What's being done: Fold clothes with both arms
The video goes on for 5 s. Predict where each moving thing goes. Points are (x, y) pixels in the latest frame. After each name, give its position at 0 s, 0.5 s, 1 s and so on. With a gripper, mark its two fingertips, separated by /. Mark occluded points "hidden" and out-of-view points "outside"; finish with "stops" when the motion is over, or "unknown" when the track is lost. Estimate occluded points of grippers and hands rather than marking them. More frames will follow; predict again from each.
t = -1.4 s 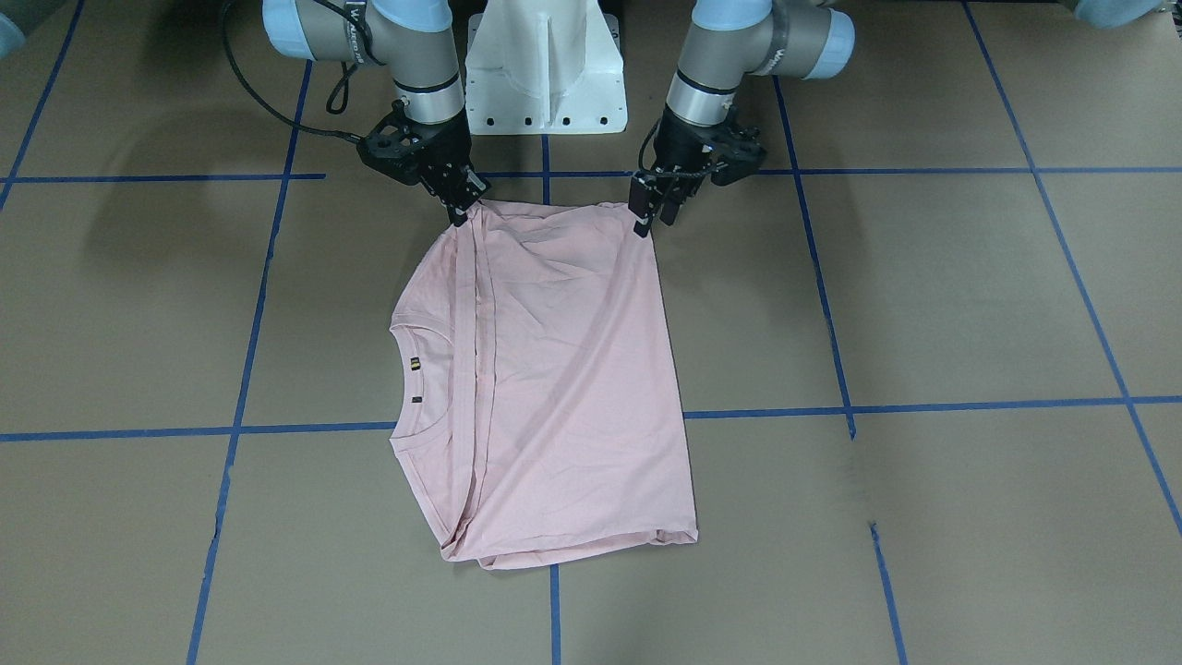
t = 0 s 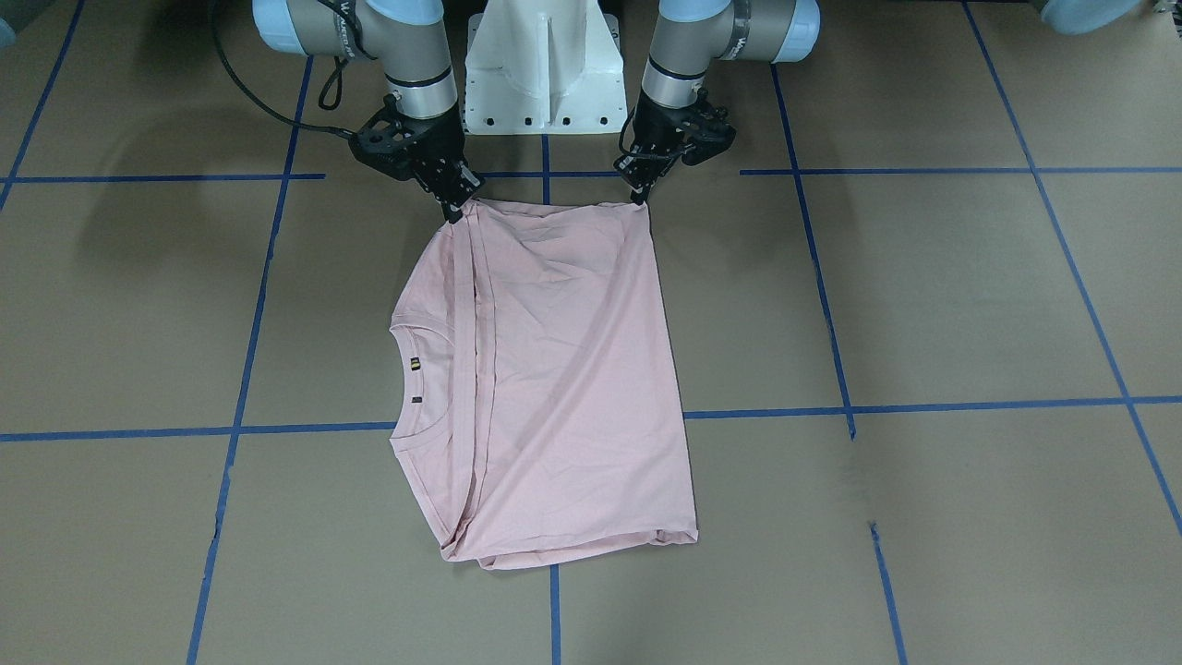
pink t-shirt: (547, 386) (532, 342) (520, 304) (528, 337) (536, 369) (534, 388) stops
robot's left gripper: (637, 205)/(637, 206) (634, 161)/(633, 161) (630, 147)/(630, 147) (658, 271)/(658, 271) (667, 333)/(667, 333) (721, 438)/(712, 440) (756, 443)/(720, 451) (912, 402)/(871, 399) outside/(1170, 338) outside outside
robot's right gripper: (454, 223)/(454, 222) (437, 195)/(436, 195) (418, 197)/(417, 196) (428, 320)/(428, 320) (436, 376)/(435, 376) (422, 489)/(411, 482) (375, 537)/(318, 512) (128, 549)/(50, 532) outside outside outside

